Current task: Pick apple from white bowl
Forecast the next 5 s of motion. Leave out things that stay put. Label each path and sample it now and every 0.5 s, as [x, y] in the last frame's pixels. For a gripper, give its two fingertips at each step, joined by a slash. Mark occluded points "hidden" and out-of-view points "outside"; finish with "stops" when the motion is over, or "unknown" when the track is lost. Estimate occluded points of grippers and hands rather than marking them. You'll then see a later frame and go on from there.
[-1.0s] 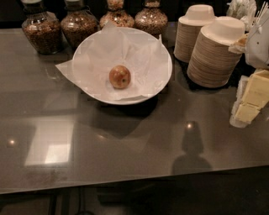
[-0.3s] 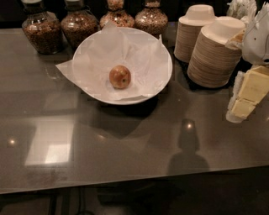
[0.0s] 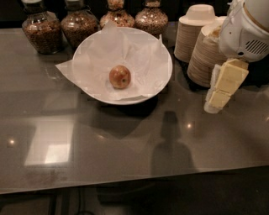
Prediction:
robot gripper with yellow fingers: [211, 110]/[205, 41] [187, 100]/[181, 34] [182, 98]/[179, 34] [166, 92]/[165, 36] [150, 86]/[151, 38] [137, 83]/[139, 40] [132, 86]/[133, 42] [130, 87]/[130, 46] [127, 89]/[128, 50] [121, 88]/[123, 58] [119, 89]/[121, 59]

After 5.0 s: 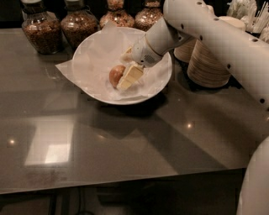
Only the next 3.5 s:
red apple: [120, 77] [120, 76] [119, 76] [119, 75] [120, 74] [122, 73] [128, 71] [134, 68]
robot gripper with yellow fingers: [119, 89]/[121, 59] [117, 90]/[117, 63] [116, 89]/[114, 67] [116, 88]/[114, 66] [117, 87]/[115, 66] [119, 86]/[116, 65] [124, 85]/[121, 62] [130, 85]/[126, 58]

